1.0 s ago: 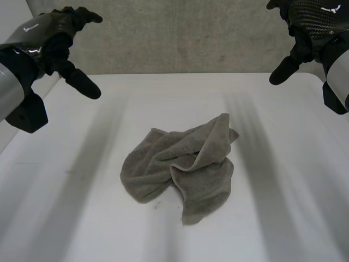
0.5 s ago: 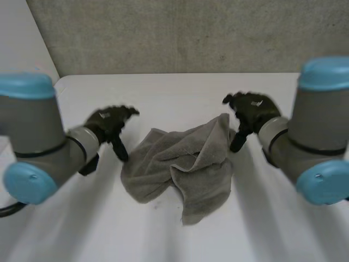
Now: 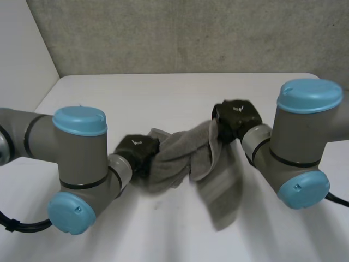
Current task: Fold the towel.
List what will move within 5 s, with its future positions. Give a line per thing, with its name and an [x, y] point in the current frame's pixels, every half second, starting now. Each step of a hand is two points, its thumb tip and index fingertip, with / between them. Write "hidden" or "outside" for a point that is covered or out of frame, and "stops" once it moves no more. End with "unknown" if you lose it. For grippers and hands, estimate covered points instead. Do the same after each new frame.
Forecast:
gray towel: [193, 166] [176, 188] [171, 180] [167, 171] [167, 171] [162, 172] [171, 163] [189, 121] [188, 101] [173, 145] [176, 144]
left hand: [143, 177]/[158, 150] [152, 228]/[160, 195] [143, 191]/[156, 152] [135, 154]/[151, 109] [128, 142]/[144, 108] [125, 142]/[141, 115] [131, 134]/[147, 116] [119, 95]/[126, 82] [99, 110]/[107, 92] [102, 178]/[110, 157] [96, 172]/[103, 150]
right hand: [222, 141]/[215, 123] [191, 156]/[174, 128] [217, 177]/[198, 138] [244, 198]/[223, 148] [210, 187]/[198, 155] [213, 161]/[204, 141] [244, 136]/[230, 114] [260, 96]/[246, 73] [261, 112]/[247, 89] [262, 184]/[247, 161] [270, 182]/[256, 157]

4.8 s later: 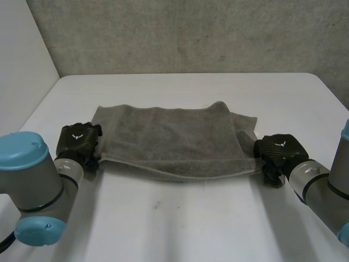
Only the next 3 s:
gray towel: [176, 143] [175, 145] [175, 143] [181, 136] [189, 131] stops
left hand: [93, 168]/[99, 147] [101, 179]/[108, 154] [95, 179]/[102, 156] [68, 152]/[76, 134] [55, 128]/[66, 108] [66, 136]/[75, 119] [76, 144]/[84, 130]
right hand: [271, 182]/[257, 157] [270, 182]/[255, 158] [270, 178]/[256, 156] [287, 147]/[269, 125] [303, 119]/[284, 98] [292, 144]/[277, 123] [280, 168]/[271, 149]

